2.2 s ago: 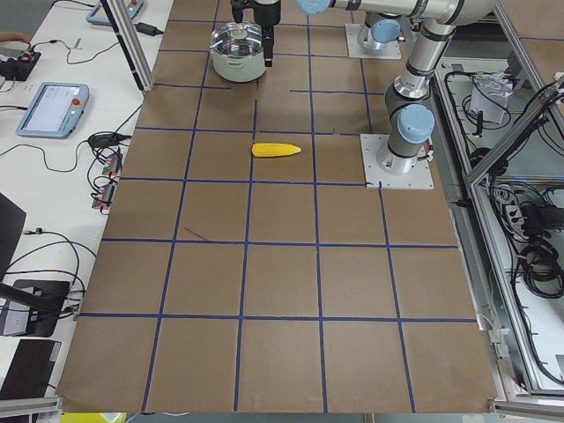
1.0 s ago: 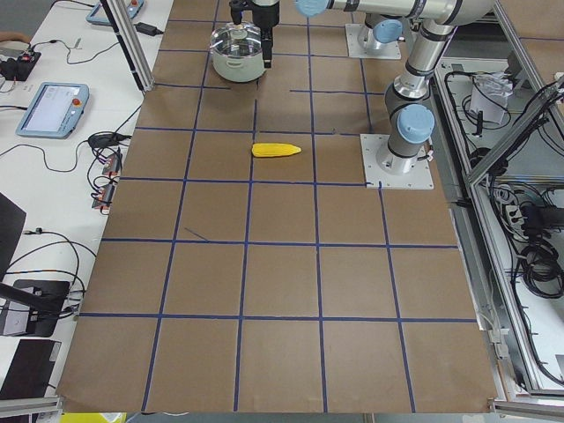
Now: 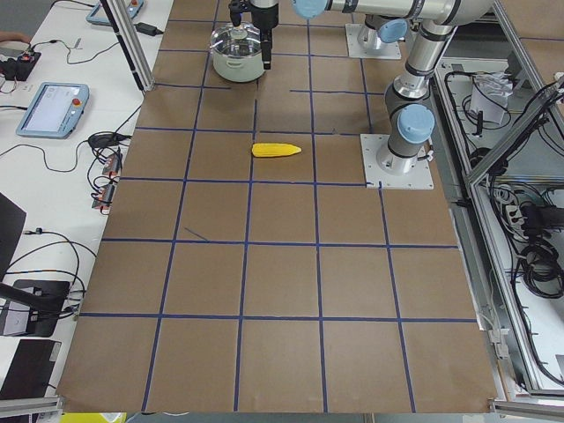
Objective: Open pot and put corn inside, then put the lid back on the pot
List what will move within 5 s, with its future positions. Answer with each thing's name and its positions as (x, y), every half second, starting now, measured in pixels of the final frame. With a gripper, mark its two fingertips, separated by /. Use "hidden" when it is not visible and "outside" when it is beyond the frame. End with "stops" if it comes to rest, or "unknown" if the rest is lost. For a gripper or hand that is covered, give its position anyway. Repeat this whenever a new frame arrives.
robot's right gripper: (254, 12)/(252, 0) (246, 23)/(245, 11) (242, 26)/(241, 13) (238, 27)/(237, 14) (237, 32)/(236, 20) (238, 36)/(237, 24) (238, 37)/(237, 26) stops

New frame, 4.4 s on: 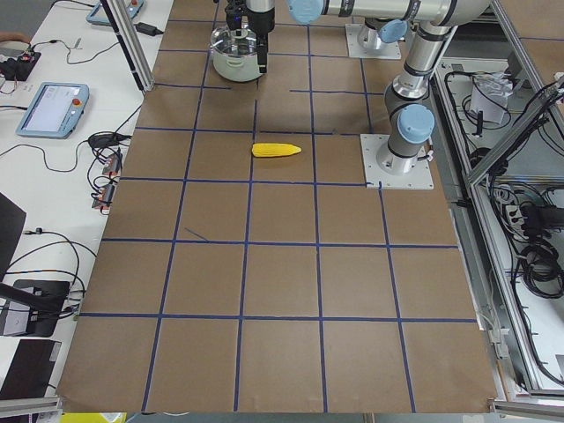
yellow corn cob: (275, 150) (275, 150) (275, 150) (275, 150) (275, 150) (275, 149) (271, 140) (268, 131) (261, 108) (250, 75) (240, 41)
glass pot lid: (238, 38) (239, 33) (240, 28) (248, 13) (259, 5) (271, 1) (273, 2) (275, 2) hidden hidden hidden
robot's left gripper: (263, 74)/(263, 56) (262, 76)/(262, 58) (258, 88)/(260, 70) (259, 122)/(262, 103) (266, 149)/(268, 131) (269, 158)/(271, 140) (269, 160)/(270, 147) (264, 147)/(264, 140) (252, 106)/(252, 98) (240, 65)/(242, 58) (230, 43)/(232, 36)
robot's right gripper: (239, 37)/(238, 31) (239, 36)/(238, 30) (238, 31)/(238, 24) (244, 12)/(244, 6) outside outside outside outside outside outside outside

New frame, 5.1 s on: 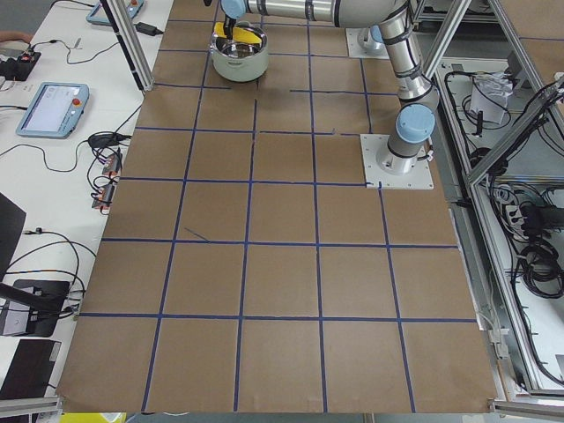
yellow corn cob: (238, 34) (236, 38) (236, 43) (238, 47) stops
robot's left gripper: (229, 41)/(231, 35) (228, 44)/(230, 39) (227, 47)/(231, 36) (222, 49)/(229, 36) (231, 67)/(236, 51) (251, 73)/(253, 56) (256, 74)/(258, 57) (255, 77)/(257, 60) stops
robot's right gripper: outside outside outside outside outside (248, 14)/(247, 7) (240, 24)/(239, 17) (240, 29)/(239, 22) (240, 32)/(239, 26) stops

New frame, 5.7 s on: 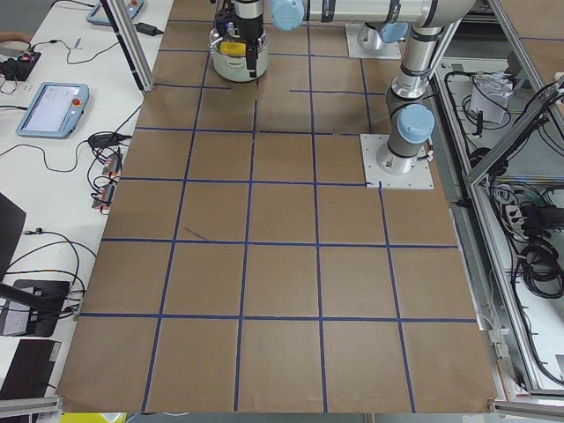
robot's left gripper: (254, 78)/(255, 62) (253, 77)/(254, 60) (253, 76)/(254, 59) (252, 74)/(253, 58) (251, 73)/(252, 56) (251, 73)/(252, 56) (251, 74)/(252, 57) (251, 74)/(252, 57) (257, 68)/(259, 52) (264, 67)/(266, 50) (265, 66)/(267, 50)
robot's right gripper: (238, 36)/(237, 29) (238, 35)/(237, 28) (240, 36)/(239, 29) (240, 36)/(239, 29) (237, 34)/(236, 21) (246, 9)/outside outside outside outside outside (243, 14)/(241, 1)

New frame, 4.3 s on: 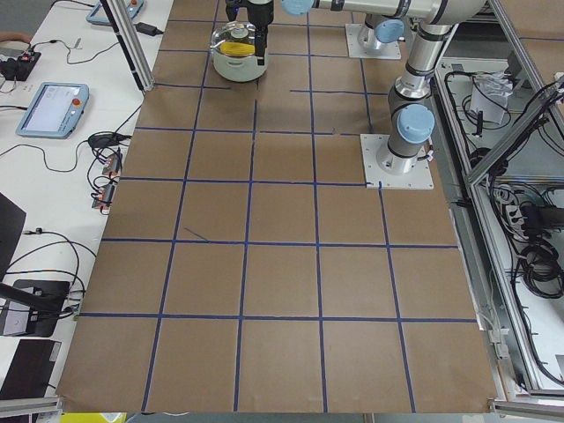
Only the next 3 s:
robot's right gripper: outside (248, 3)/outside (240, 25)/(238, 12) (238, 31)/(236, 19) stops

